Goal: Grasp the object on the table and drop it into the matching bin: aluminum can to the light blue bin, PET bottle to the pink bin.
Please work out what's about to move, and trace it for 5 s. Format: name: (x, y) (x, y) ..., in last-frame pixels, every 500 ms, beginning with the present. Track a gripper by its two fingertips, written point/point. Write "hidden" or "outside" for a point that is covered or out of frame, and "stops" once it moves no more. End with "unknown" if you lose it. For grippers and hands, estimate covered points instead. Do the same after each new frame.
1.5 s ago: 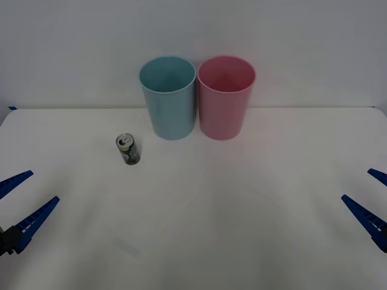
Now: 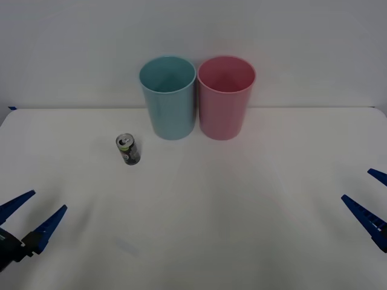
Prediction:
black aluminum can: (128, 149) (128, 149) (128, 149) (128, 149) (128, 149) (128, 149) (126, 149) (119, 150) (112, 150) (101, 143) (84, 128)
robot's left gripper: (62, 207)/(33, 193) (88, 194)/(58, 183) (108, 178)/(79, 168) (125, 169)/(97, 160) (136, 159)/(108, 150) (142, 150)/(115, 142) (147, 146)/(120, 139) (137, 144)/(128, 142) (127, 144)/(125, 143) (108, 143)/(106, 142) (91, 126)/(89, 126)

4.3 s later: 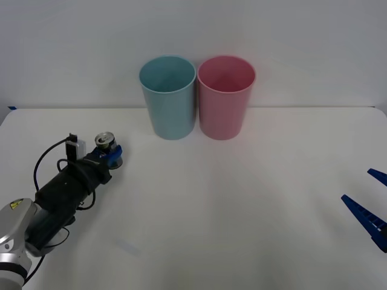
black aluminum can: (109, 150) (92, 135) (76, 120) (77, 88) (99, 59) (131, 42) (153, 34) (161, 56) (170, 97) (175, 101) (174, 101)
robot's left gripper: (117, 144)/(115, 143) (98, 137)/(96, 136) (85, 111)/(83, 110) (83, 75)/(81, 75) (109, 47)/(107, 47) (142, 33)/(140, 33) (163, 28)/(161, 27) (170, 28)/(161, 26) (180, 31)/(150, 23) (166, 36)/(137, 29) (133, 58)/(104, 48)

